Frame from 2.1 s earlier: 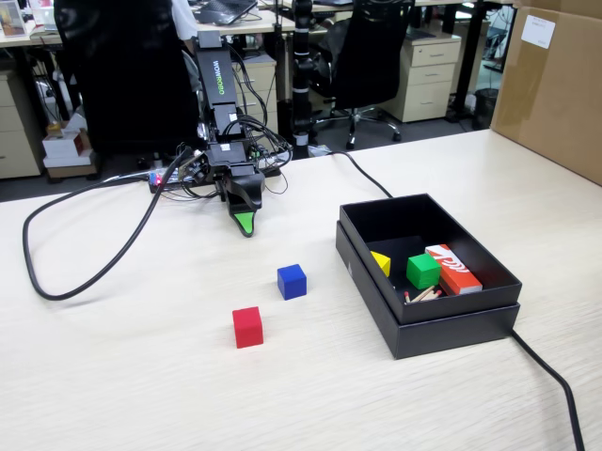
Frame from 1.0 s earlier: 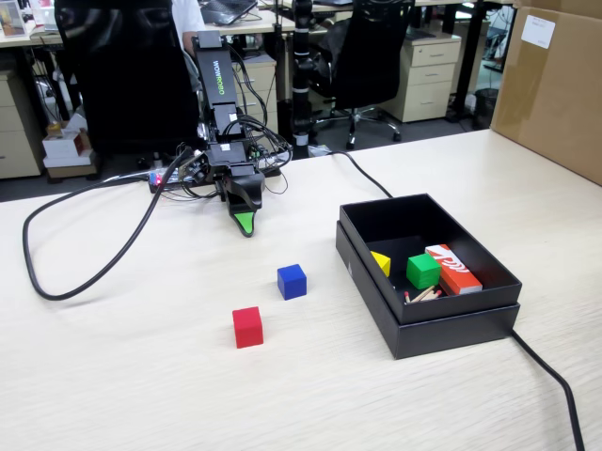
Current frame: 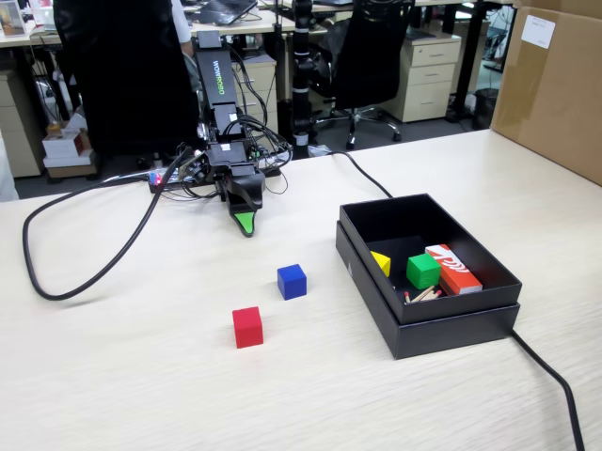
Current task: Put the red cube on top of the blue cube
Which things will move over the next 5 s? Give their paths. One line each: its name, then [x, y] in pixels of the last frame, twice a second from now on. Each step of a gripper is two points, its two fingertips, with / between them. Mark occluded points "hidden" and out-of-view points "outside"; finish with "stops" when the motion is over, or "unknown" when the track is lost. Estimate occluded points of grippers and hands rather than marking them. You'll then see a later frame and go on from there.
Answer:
red cube: [247, 327] [247, 327] [247, 327] [247, 327] [247, 327] [247, 327] [247, 327] [247, 327] [247, 319] [246, 298] [265, 261]
black robot gripper: [249, 235]/[248, 235] [252, 219]/[248, 234] [254, 227]/[250, 240] [255, 241]/[253, 247] [249, 282]/[248, 278] [243, 319]/[244, 305] [243, 331]/[244, 315] [244, 337]/[245, 319] [244, 333]/[245, 315] [242, 315]/[243, 297] [263, 279]/[261, 264]

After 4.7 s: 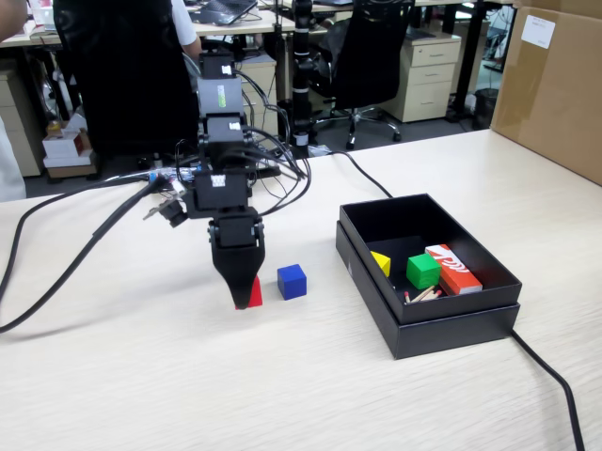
red cube: [245, 289] [278, 242] [288, 233] [289, 247] [291, 255] [292, 260] [293, 265] stops
black robot gripper: [242, 308]/[243, 290] [277, 260]/[274, 247] [288, 251]/[284, 238] [289, 265]/[284, 251] [291, 271]/[285, 257] [293, 273]/[286, 259] [294, 275]/[286, 261] [274, 223]/[265, 222] [257, 209]/[250, 215] [252, 219]/[248, 225] [251, 228]/[249, 231]

